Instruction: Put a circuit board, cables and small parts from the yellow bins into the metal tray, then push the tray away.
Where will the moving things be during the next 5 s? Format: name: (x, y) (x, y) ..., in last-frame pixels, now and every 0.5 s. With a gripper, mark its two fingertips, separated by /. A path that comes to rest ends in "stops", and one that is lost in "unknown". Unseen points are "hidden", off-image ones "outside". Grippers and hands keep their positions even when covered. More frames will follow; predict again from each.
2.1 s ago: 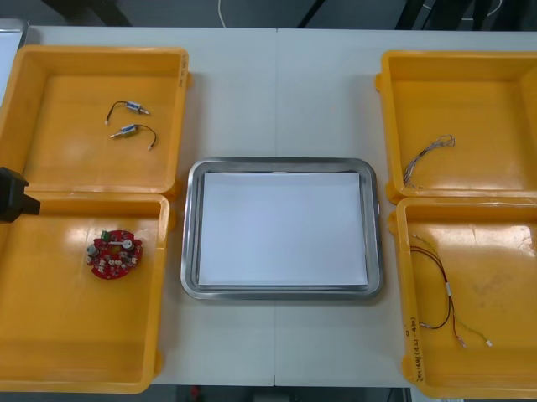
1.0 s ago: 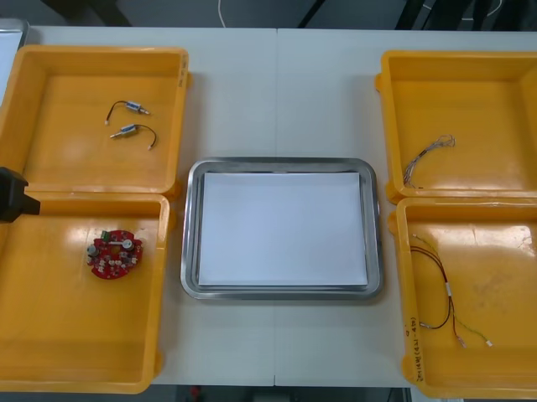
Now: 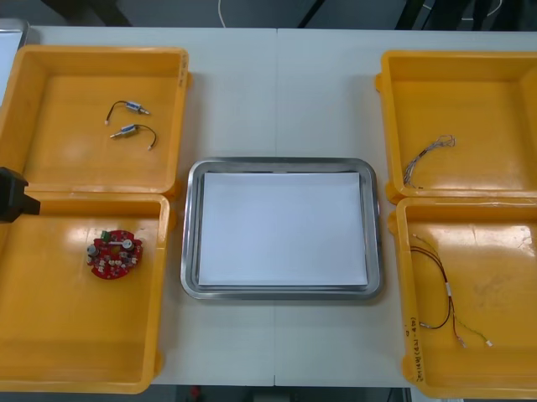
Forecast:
robot's left gripper: (35, 211)/(3, 213) (35, 211)/(3, 213) (35, 211)/(3, 213) (35, 211)/(3, 213) (35, 211)/(3, 213) (39, 215)/(7, 217) (59, 232)/(28, 232) (67, 246)/(37, 246) (87, 237)/(59, 236) (105, 241)/(78, 240) (106, 246)/(80, 247)
robot's right gripper: outside outside outside outside outside outside (521, 284)/outside (491, 291)/(521, 294) (479, 303)/(507, 307) (469, 307)/(497, 311) (458, 295)/(484, 298)

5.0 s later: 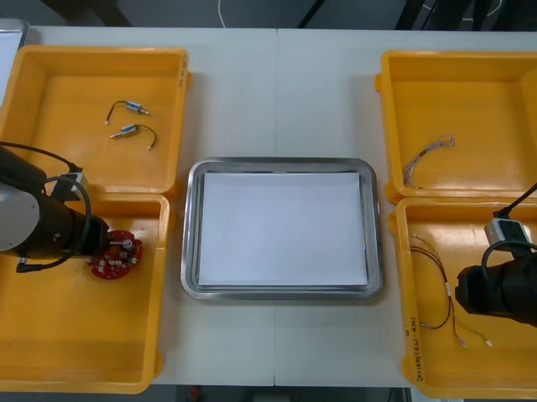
round red circuit board: (114, 255) (113, 254) (113, 254) (113, 255) (110, 260) (102, 256) (93, 234) (138, 202) (194, 229) (216, 253) (225, 258)
red, black and yellow cable harness: (447, 293) (447, 293) (447, 293) (447, 293) (447, 293) (447, 293) (446, 294) (455, 302) (493, 278) (519, 249) (531, 226)
robot's left gripper: (106, 246)/(80, 247) (108, 246)/(82, 247) (106, 250)/(79, 252) (104, 254)/(78, 256) (94, 258)/(87, 258) (84, 257)/(75, 257) (73, 223)/(63, 222) (122, 199)/(112, 200) (182, 226)/(173, 227) (200, 251)/(191, 251) (211, 254)/(202, 254)
robot's right gripper: (458, 295)/(484, 298) (447, 295)/(471, 298) (441, 296)/(465, 299) (437, 296)/(461, 299) (433, 295)/(456, 298) (432, 295)/(455, 299) (442, 299)/(443, 299) (457, 307)/(458, 308) (502, 283)/(502, 283) outside outside

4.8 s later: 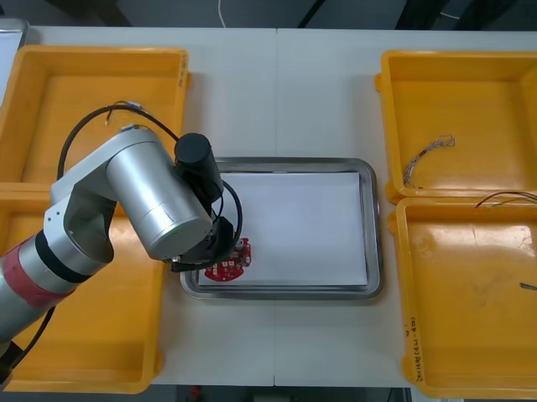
red, black and yellow cable harness: (532, 239) (530, 208) (515, 205) (513, 209) (481, 215) (438, 219) (391, 219) (347, 231) (339, 238) (315, 245) (313, 246)
robot's left gripper: (209, 252)/(200, 252) (219, 255)/(198, 256) (224, 252)/(196, 254) (208, 223)/(179, 230) (177, 188)/(147, 197) (134, 150)/(106, 163) (106, 129)/(79, 145) (96, 117)/(73, 136) (116, 107)/(102, 130) (122, 113)/(108, 134) (136, 126)/(122, 145)
robot's right gripper: outside outside (526, 208)/(527, 208) (530, 209)/(530, 209) (495, 213)/(496, 212) (444, 215)/(444, 215) (395, 206)/(395, 205) (350, 222)/(350, 221) (343, 227)/(343, 226) (315, 234)/(315, 234) (317, 244)/(317, 243)

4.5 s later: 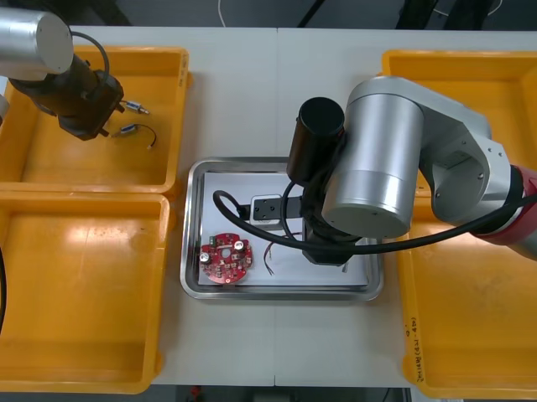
small solenoid with black lead: (133, 132) (127, 135) (121, 137) (115, 139) (95, 134) (99, 119) (132, 122) (179, 150) (201, 173) (208, 189) (209, 197)
robot's left gripper: (122, 113)/(108, 134) (136, 126)/(122, 145) (133, 134)/(129, 139) (123, 136)/(118, 142) (105, 131)/(98, 136) (100, 122)/(91, 127) (139, 114)/(130, 117) (195, 148)/(185, 149) (211, 188)/(201, 188) (218, 195)/(209, 195) (223, 197)/(214, 196)
robot's right gripper: (315, 234)/(315, 234) (317, 244)/(317, 243) (312, 236)/(312, 235) (315, 241)/(315, 240) (317, 251)/(317, 224) (330, 242)/(331, 214) (325, 196)/(333, 169) (373, 137)/(388, 112) (426, 115)/(448, 93) (482, 96)/(512, 80) (505, 93)/outside

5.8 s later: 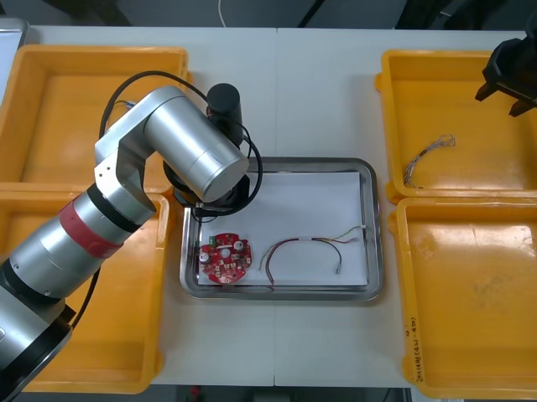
robot's left gripper: (232, 202)/(207, 201) (227, 200)/(200, 199) (210, 158)/(180, 162) (146, 136)/(116, 144) (122, 126)/(94, 136) (122, 103)/(98, 115) (124, 99)/(102, 112) (137, 98)/(116, 111) (139, 101)/(119, 113) (141, 107)/(120, 118) (134, 110)/(128, 114)
robot's right gripper: (478, 101)/(507, 115) (462, 115)/(487, 133) (447, 123)/(472, 139) (436, 118)/(458, 134) (428, 125)/(448, 142) (419, 123)/(437, 142) (418, 135)/(435, 153) (412, 144)/(428, 162) (409, 151)/(425, 170) (408, 152)/(423, 171) (412, 159)/(418, 166)

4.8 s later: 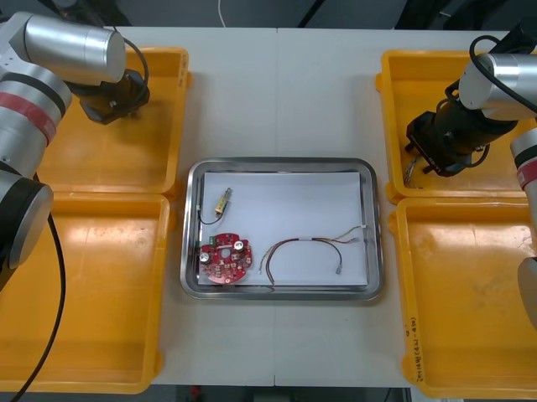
small solenoid with black lead: (122, 105) (119, 102) (116, 99) (119, 98) (129, 103) (135, 107) stops
twisted grey wire bundle: (426, 156) (427, 159) (434, 157) (470, 139) (480, 112) (456, 106) (419, 117) (383, 128) (350, 163) (322, 196) (316, 196)
robot's left gripper: (137, 109)/(125, 115) (129, 114)/(122, 118) (124, 101)/(116, 105) (128, 96)/(118, 99) (141, 114)/(131, 115) stops
robot's right gripper: (408, 153)/(423, 172) (415, 163)/(415, 163) (424, 168)/(425, 168) (463, 148)/(463, 148) (481, 108)/(482, 109) (458, 85)/(458, 85) (401, 114)/(402, 114) (380, 139)/(380, 139) (357, 165)/(357, 165) (336, 196)/(336, 196) (320, 192)/(320, 191)

